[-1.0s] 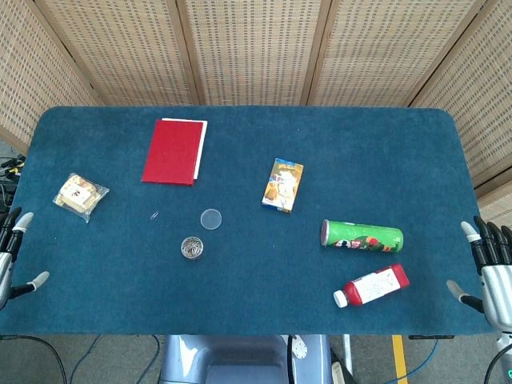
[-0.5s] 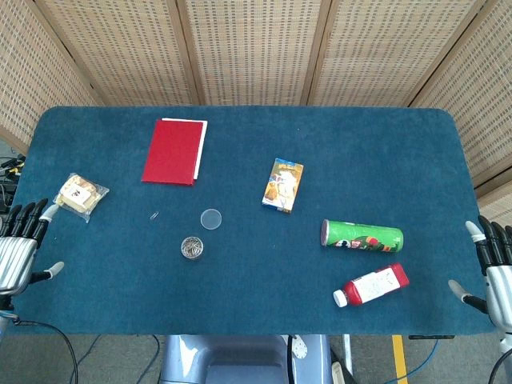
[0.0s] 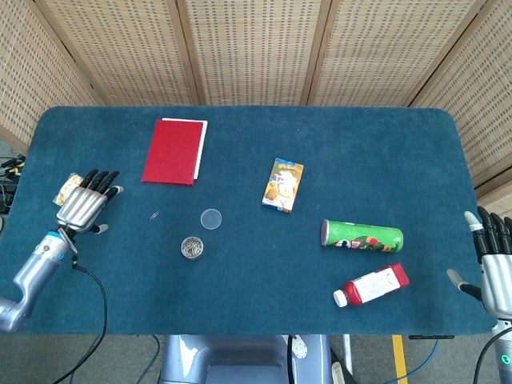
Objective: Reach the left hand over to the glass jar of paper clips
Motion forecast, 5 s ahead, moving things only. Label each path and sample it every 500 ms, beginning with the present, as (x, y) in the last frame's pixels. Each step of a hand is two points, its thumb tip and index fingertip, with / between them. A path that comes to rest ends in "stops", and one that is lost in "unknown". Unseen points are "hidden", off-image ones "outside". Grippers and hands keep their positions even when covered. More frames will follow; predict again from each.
small metal paper clip: (154, 215) (154, 215) (154, 215) (154, 215) (154, 215) (154, 215) (154, 215) (161, 210) (187, 243) (186, 247) (190, 248)
left robot hand: (106, 227)/(122, 190) (139, 222)/(151, 199) (151, 221)/(159, 204) (151, 220)/(157, 209) (151, 220)/(156, 211) (152, 219)/(155, 214) (153, 218)/(155, 215) (161, 211)/(161, 209) (185, 244)/(187, 241) (184, 248)/(186, 245) (184, 251)/(204, 230)
right robot hand: (449, 271)/(466, 213) (450, 268)/(467, 211) (451, 267)/(469, 210) (453, 266)/(471, 208) (453, 266)/(471, 209) (453, 266)/(472, 209) (452, 267)/(472, 209) (452, 268)/(473, 210) stops

